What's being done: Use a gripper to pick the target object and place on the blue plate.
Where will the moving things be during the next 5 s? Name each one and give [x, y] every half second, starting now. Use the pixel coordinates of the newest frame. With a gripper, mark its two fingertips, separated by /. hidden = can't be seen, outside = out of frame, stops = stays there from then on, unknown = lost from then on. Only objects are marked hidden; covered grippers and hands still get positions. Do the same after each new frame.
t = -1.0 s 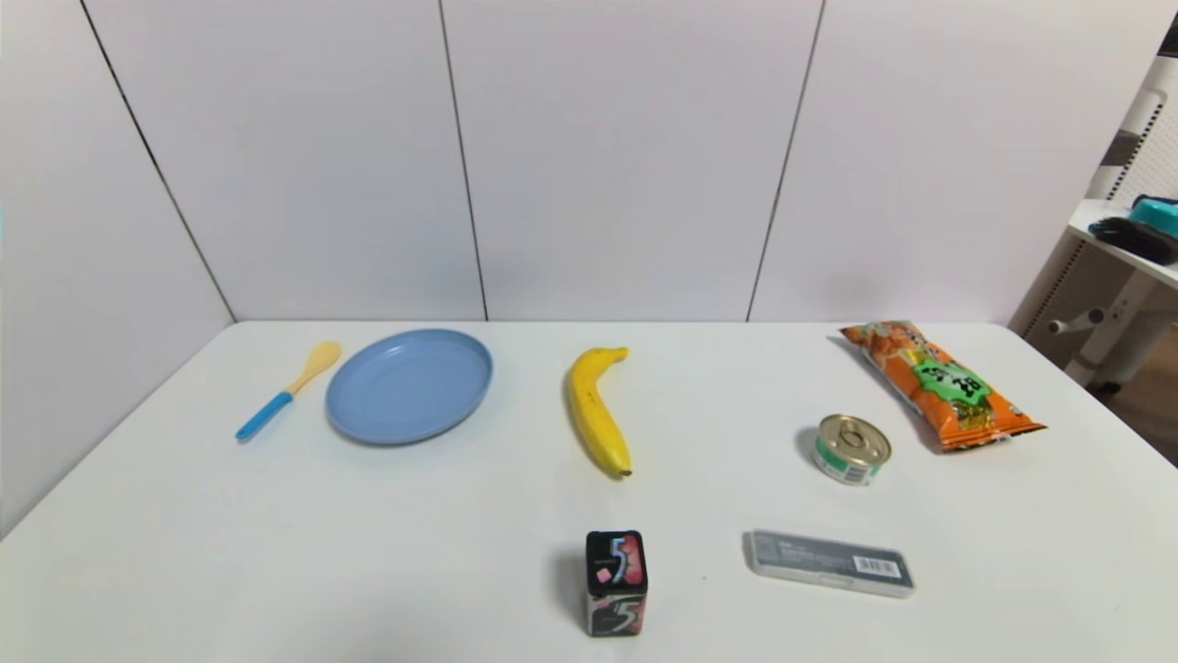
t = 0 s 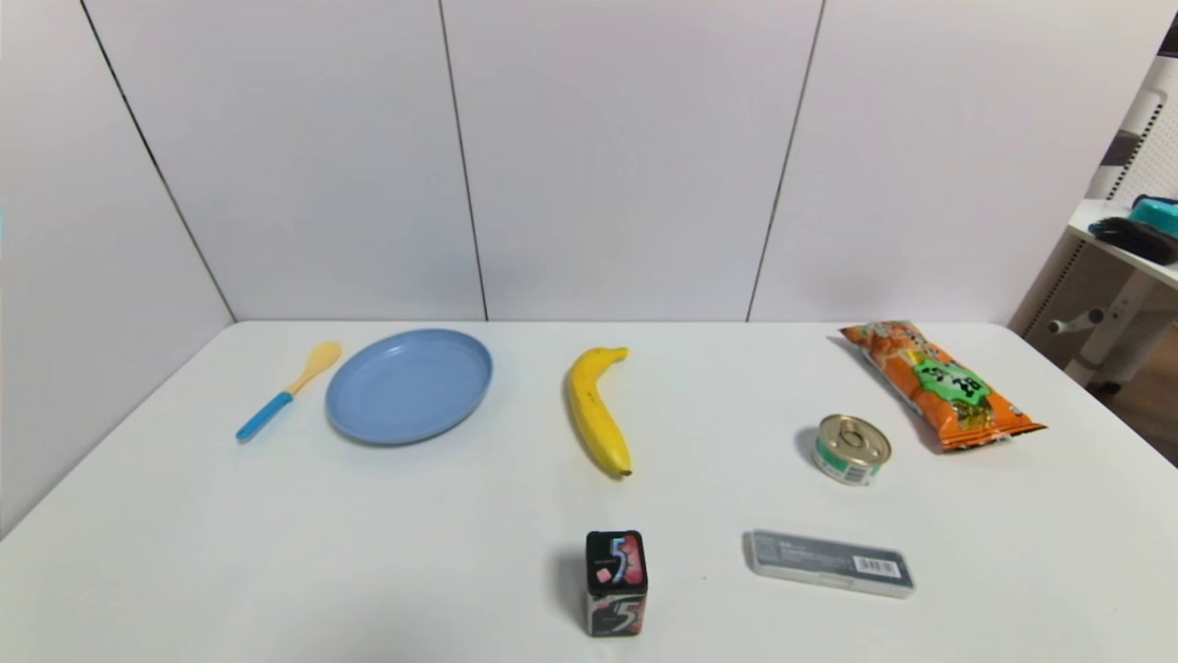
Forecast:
black chewing gum box: [617, 584] [617, 584] [617, 584] [617, 584] [617, 584] [617, 584] [617, 584] [617, 584] [617, 580] [615, 551] [563, 468]
black two-finger gripper: outside [0, 593]/[99, 608] [137, 385]/[232, 466] [408, 353]/[464, 484] [558, 416]/[602, 558] [601, 458]/[637, 587] [615, 486]/[650, 613] [619, 510]/[651, 634] [623, 532]/[646, 630] [626, 525]/[643, 596] [574, 449]/[595, 506]

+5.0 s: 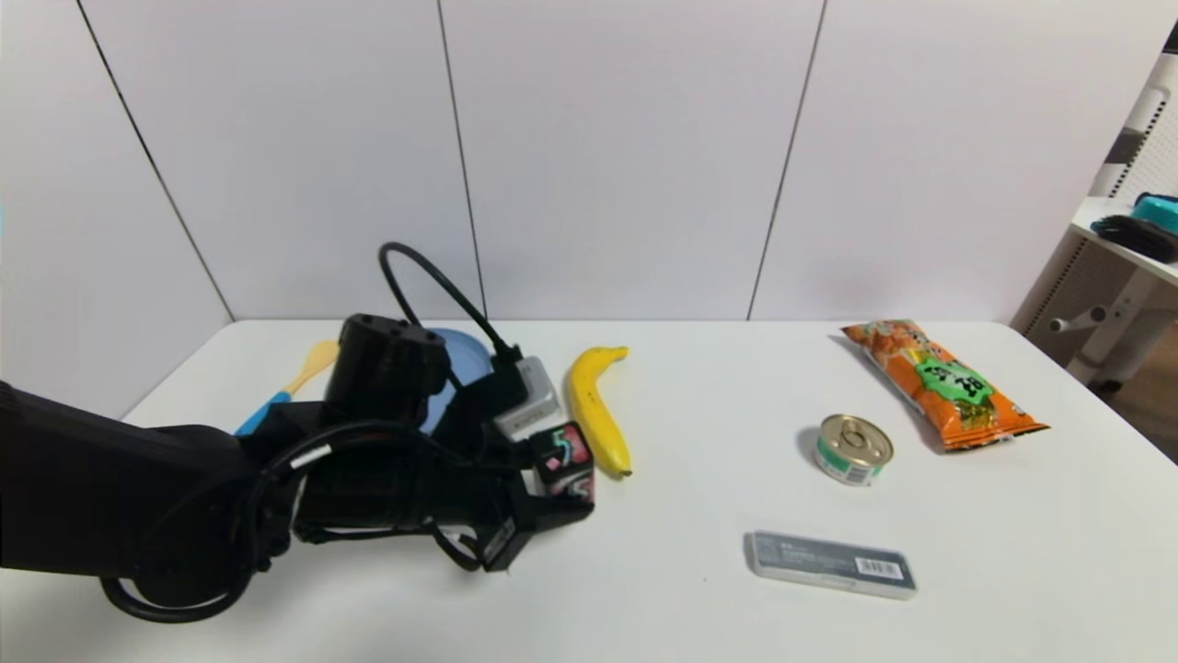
black chewing gum box: [563, 468] [394, 366] [394, 335] [416, 361] stops
black two-finger gripper: [574, 449]/[595, 506] [395, 353]/[434, 392] [387, 328]/[427, 355] [408, 344]/[446, 366] [405, 331]/[453, 354] [265, 397]/[349, 419] [125, 463]/[244, 485] [31, 506]/[175, 529] outside outside outside

